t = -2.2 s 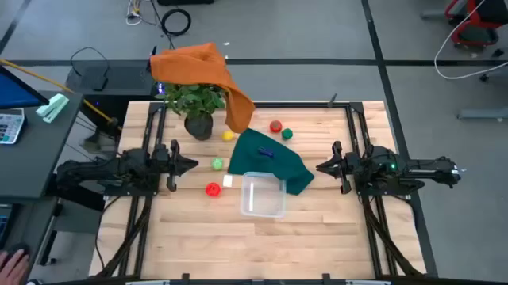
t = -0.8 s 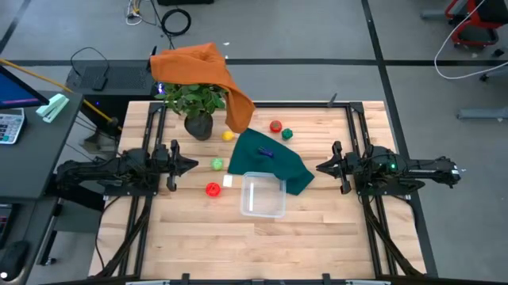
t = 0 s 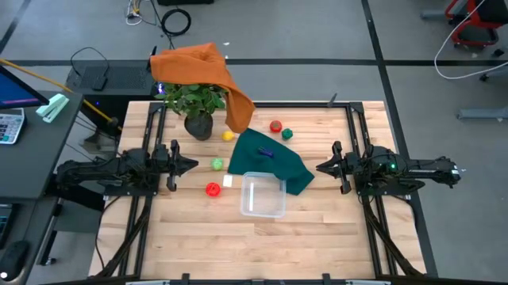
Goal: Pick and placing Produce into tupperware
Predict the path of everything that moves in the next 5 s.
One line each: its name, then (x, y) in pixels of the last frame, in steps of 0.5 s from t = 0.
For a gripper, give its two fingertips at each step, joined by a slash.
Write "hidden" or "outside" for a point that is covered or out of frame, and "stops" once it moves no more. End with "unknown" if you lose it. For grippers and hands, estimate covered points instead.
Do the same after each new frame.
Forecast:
robot's left gripper: (198, 163)/(198, 164) (198, 163)/(198, 164) (198, 163)/(198, 164) (198, 162)/(198, 163) (198, 162)/(198, 163) (198, 162)/(198, 163) (197, 154)/(197, 155) (196, 151)/(196, 151) (189, 136)/(189, 137) (187, 134)/(188, 134) (189, 136)/(190, 137)
robot's right gripper: (316, 168)/(316, 168) (316, 168)/(316, 168) (316, 168)/(316, 168) (316, 168)/(316, 168) (316, 168)/(316, 168) (316, 168)/(316, 168) (317, 167)/(317, 167) (318, 160)/(318, 160) (322, 139)/(322, 139) (325, 133)/(325, 133) (326, 133)/(326, 133)

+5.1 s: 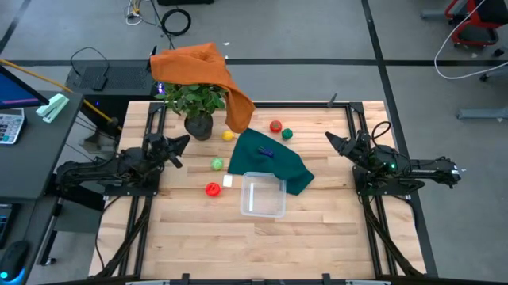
red toy fruit: (213, 189) (213, 189) (213, 189) (213, 189) (213, 189) (213, 189) hidden hidden hidden (207, 191) (209, 205)
robot's left gripper: (189, 136)/(190, 138) (190, 137)/(191, 138) (200, 148)/(202, 150) (211, 168)/(212, 170) (207, 187)/(208, 188) (200, 195)/(206, 197) (199, 184)/(215, 188) (198, 182)/(218, 188) (201, 179)/(220, 185) (198, 183)/(217, 188) (200, 190)/(219, 194)
robot's right gripper: (326, 133)/(326, 133) (323, 137)/(323, 137) (325, 138)/(325, 138) (332, 143)/(332, 142) (322, 150)/(322, 150) (316, 153)/(316, 153) (313, 152)/(313, 152) (313, 152)/(313, 152) (313, 155)/(313, 155) stops

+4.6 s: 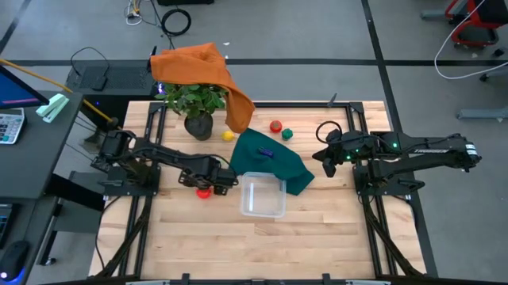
red toy fruit: (204, 192) (210, 208) (195, 208) (200, 204) (205, 200) (208, 199) (209, 199) (210, 200) (210, 200) hidden hidden
robot's left gripper: (196, 185)/(215, 191) (200, 190)/(219, 195) (202, 190)/(220, 196) (194, 191)/(214, 199) (191, 208)/(211, 213) (197, 200)/(217, 206) (201, 193)/(220, 199) (197, 198)/(217, 203) stops
robot's right gripper: (313, 156)/(313, 156) (313, 157)/(313, 157) (313, 157)/(313, 157) (313, 157)/(313, 157) (313, 161)/(313, 161) (311, 175)/(311, 174) (305, 193)/(303, 186) (302, 194)/(300, 185) stops

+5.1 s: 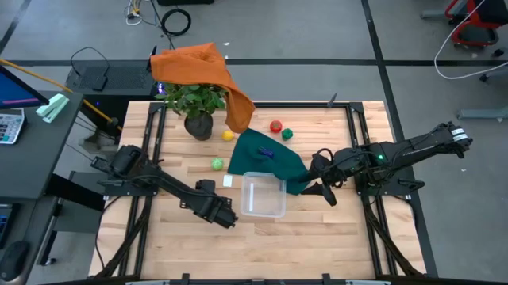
red toy fruit: hidden hidden hidden hidden hidden (217, 189) (241, 187) (257, 183) (262, 185) (262, 192) (262, 196)
robot's left gripper: (198, 200)/(218, 202) (199, 199)/(218, 202) (200, 199)/(217, 202) (200, 199)/(216, 201) (202, 198)/(216, 200) (208, 190)/(223, 192) (238, 188)/(251, 194) (256, 180)/(266, 186) (262, 179)/(271, 187) (263, 188)/(273, 197) (259, 194)/(270, 202)
robot's right gripper: (300, 192)/(298, 184) (300, 192)/(298, 183) (300, 191)/(298, 183) (300, 191)/(298, 183) (300, 191)/(298, 183) (299, 189)/(298, 180) (298, 188)/(297, 179) (298, 188)/(298, 179) (301, 183)/(301, 175) (303, 181)/(303, 173) (305, 181)/(305, 173)

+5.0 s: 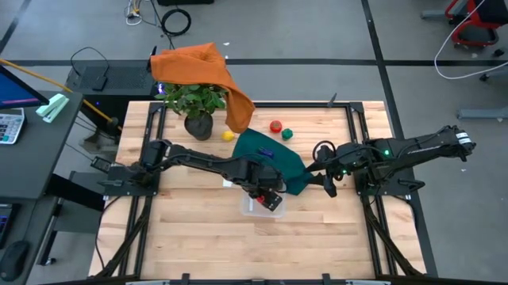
red toy fruit: (262, 196) (262, 198) (263, 198) (263, 198) (263, 199) (259, 202) (253, 202) stops
robot's left gripper: (259, 194)/(270, 202) (258, 195)/(269, 203) (259, 194)/(270, 202) (259, 195)/(269, 204) (260, 195)/(270, 204) (259, 194)/(271, 204) (263, 190)/(276, 201) (257, 179)/(270, 191) (236, 180)/(251, 190) (213, 182)/(229, 190) (210, 177)/(224, 183)

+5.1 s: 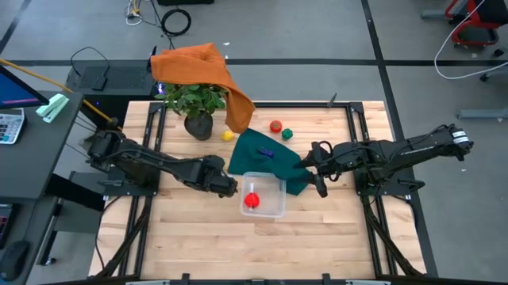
light green toy cabbage: hidden hidden hidden (217, 164) (217, 164) (217, 164) (217, 164) (217, 164) (221, 163) (234, 166) (249, 172)
robot's left gripper: (213, 176)/(228, 182) (210, 163)/(224, 168) (213, 157)/(227, 162) (209, 161)/(223, 166) (211, 158)/(224, 162) (212, 160)/(225, 164) (212, 161)/(225, 165) (214, 162)/(224, 166) (220, 161)/(229, 165) (237, 162)/(246, 167) (252, 177)/(260, 182)

